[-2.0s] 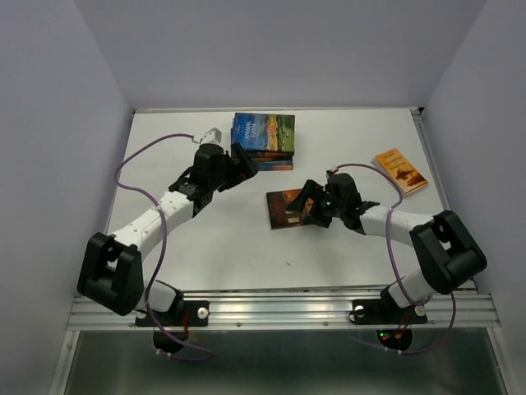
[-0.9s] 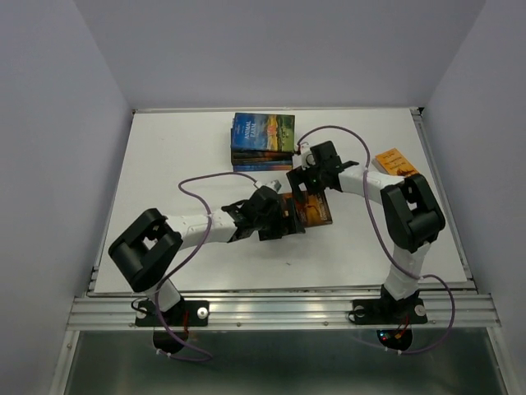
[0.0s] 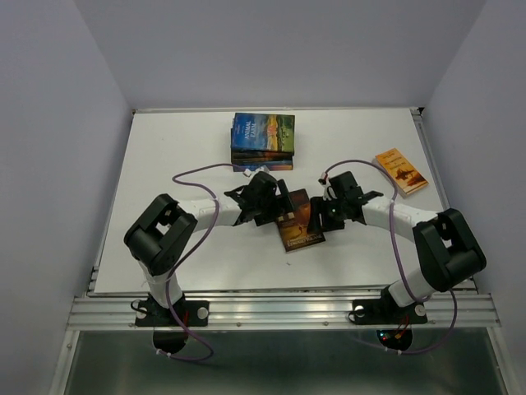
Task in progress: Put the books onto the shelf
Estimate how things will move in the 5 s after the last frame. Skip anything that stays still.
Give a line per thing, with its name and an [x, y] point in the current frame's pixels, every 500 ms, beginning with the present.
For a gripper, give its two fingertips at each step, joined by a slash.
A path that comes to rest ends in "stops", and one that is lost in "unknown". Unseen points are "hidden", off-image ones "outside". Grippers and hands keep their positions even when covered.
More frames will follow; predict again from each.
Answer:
dark brown book: [298, 220] [300, 217] [305, 214] [290, 203] [266, 133] [257, 99] [262, 125] [266, 133] [266, 134] [263, 131] [262, 129]
robot's left gripper: [275, 219]/[296, 209] [282, 218]/[300, 211] [300, 224]/[311, 221] [289, 218]/[292, 218] [266, 143]/[270, 142] [262, 105]/[264, 102] [267, 130]/[272, 119] [269, 147]/[281, 125] [253, 160]/[273, 142] [204, 169]/[224, 150] [197, 169]/[217, 149]
robot's right gripper: [307, 231]/[320, 231] [309, 233]/[317, 233] [305, 236]/[313, 237] [300, 233]/[317, 236] [318, 181]/[344, 186] [327, 183]/[352, 192] [331, 184]/[356, 194] [325, 195]/[348, 201] [300, 182]/[324, 181] [286, 163]/[310, 159] [289, 153]/[314, 150]

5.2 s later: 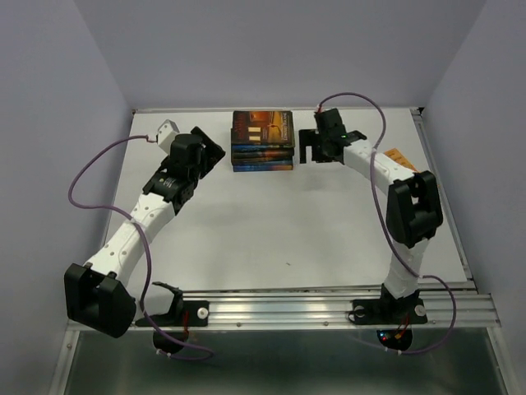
orange paperback book: [401, 171] [401, 171] [398, 177] [388, 206] [388, 206] [385, 200] [331, 203] [318, 207] [319, 206] [323, 198] [327, 188]
robot's left gripper: [199, 166]/[219, 147] [211, 168]/[233, 153] [216, 169]/[237, 154] [212, 178]/[233, 164] [224, 170]/[246, 159] [234, 170]/[256, 163] [260, 185]/[281, 182] [292, 207]/[304, 205] [303, 205]/[305, 204] stops
robot's right gripper: [307, 158]/[333, 157] [406, 144]/[429, 156] [387, 153]/[408, 164] [315, 194]/[338, 200] [390, 177]/[411, 195] [397, 196]/[406, 206] [344, 198]/[351, 202] [328, 201]/[335, 205] [327, 201]/[335, 205] [328, 198]/[334, 203] [327, 199]/[329, 200]

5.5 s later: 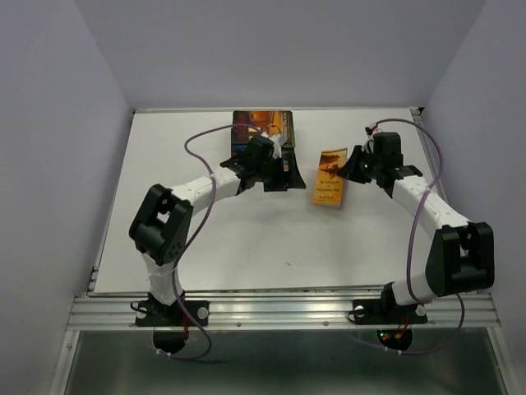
orange paperback book: [330, 178] [304, 147] [279, 121] [270, 129] [270, 129] [272, 131] [276, 132] [278, 133] [278, 132] [274, 128] [266, 127]
robot's left gripper: [286, 188]/[304, 186] [239, 167]/[261, 161] [227, 173]/[250, 166] [222, 174]/[245, 167] [220, 175]/[243, 167] [218, 174]/[240, 167] [220, 174]/[242, 166] [220, 174]/[242, 166] [215, 172]/[237, 163] [205, 156]/[227, 146] [203, 150]/[223, 139]
robot's right gripper: [338, 173]/[340, 173] [324, 109]/[325, 109] [284, 116]/[285, 115] [275, 111]/[291, 107] [249, 137]/[271, 122] [262, 150]/[282, 133] [274, 151]/[294, 133] [282, 138]/[308, 123] [312, 156]/[338, 153] [305, 140]/[331, 139] [296, 127]/[320, 124]

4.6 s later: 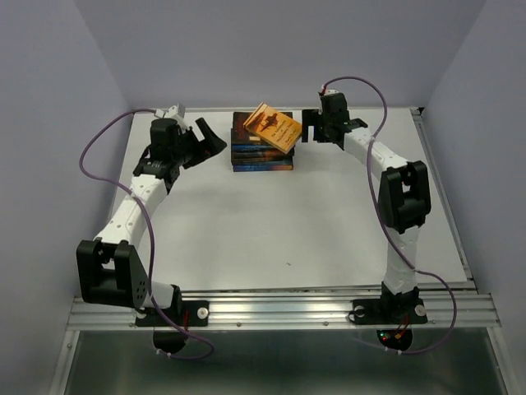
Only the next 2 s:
orange paperback book: [274, 128] [265, 127] stops
robot's left gripper: [203, 154]/[224, 144] [204, 150]/[224, 140] [208, 151]/[227, 141] [199, 147]/[220, 136] [155, 166]/[177, 148]
robot's right gripper: [305, 136]/[330, 135] [294, 124]/[317, 121] [290, 117]/[312, 112] [316, 117]/[342, 119] [393, 161]/[418, 178]

